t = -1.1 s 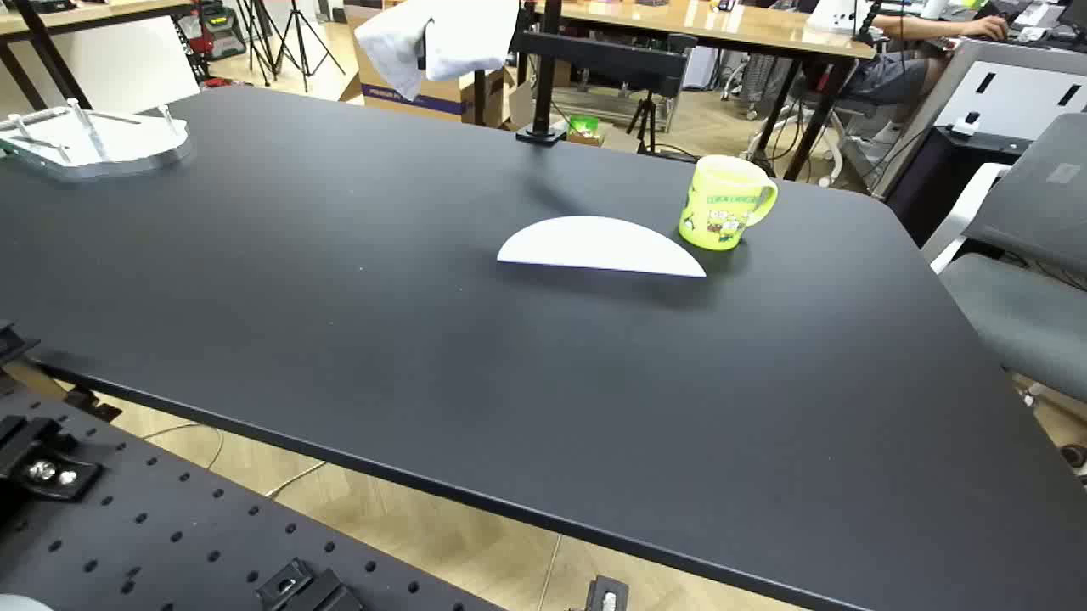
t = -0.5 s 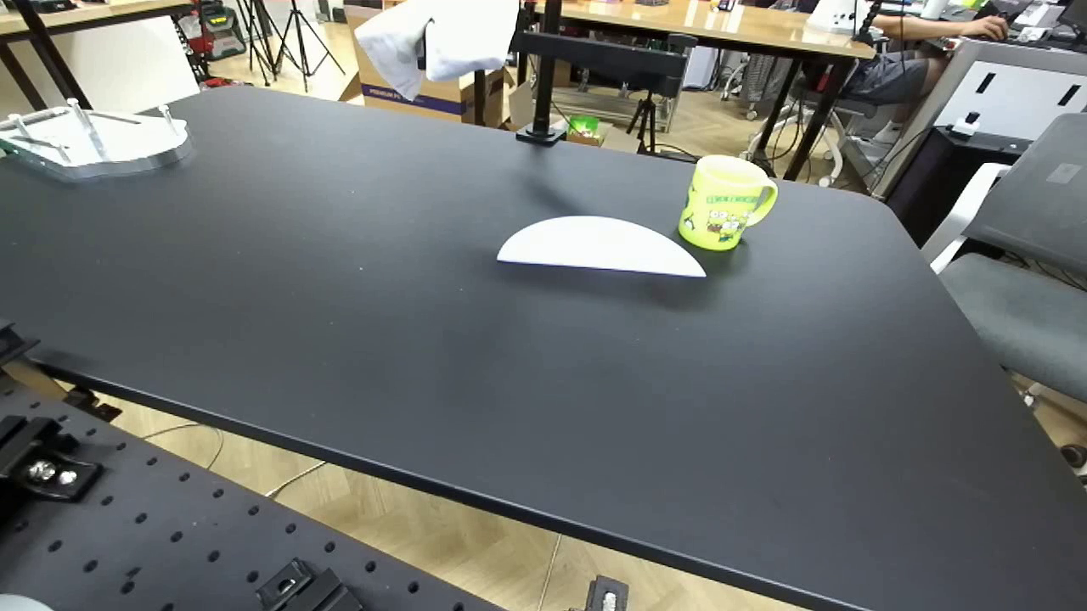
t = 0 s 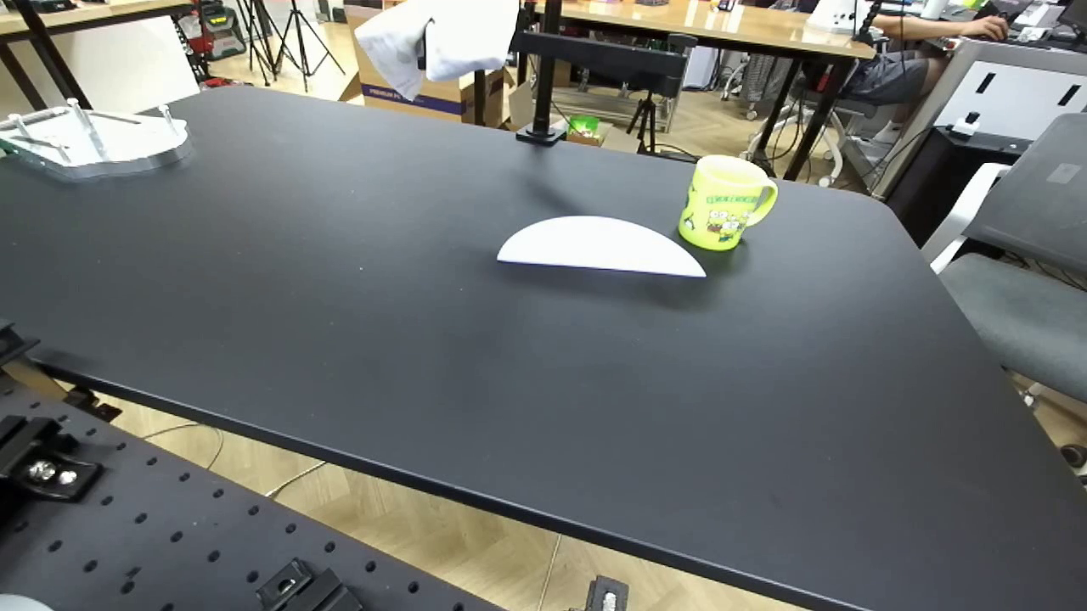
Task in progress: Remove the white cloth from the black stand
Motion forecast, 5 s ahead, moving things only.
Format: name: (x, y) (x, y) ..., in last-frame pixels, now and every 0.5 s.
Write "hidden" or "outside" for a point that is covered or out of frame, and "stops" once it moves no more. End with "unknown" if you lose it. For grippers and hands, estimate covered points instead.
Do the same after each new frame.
white cloth: (435, 39) (435, 39) (435, 39) (435, 39) (435, 39) (435, 39) (433, 37) (434, 36) (466, 43) (498, 53) (536, 92)

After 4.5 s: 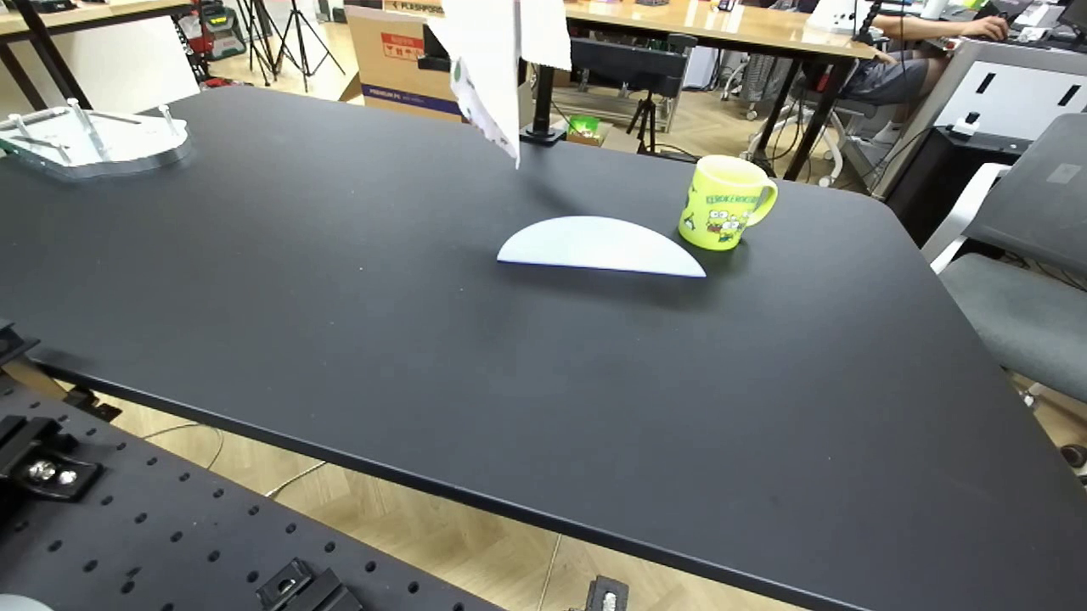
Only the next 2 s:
white cloth: (496, 51) (533, 89) (571, 127) (572, 195) (566, 219)

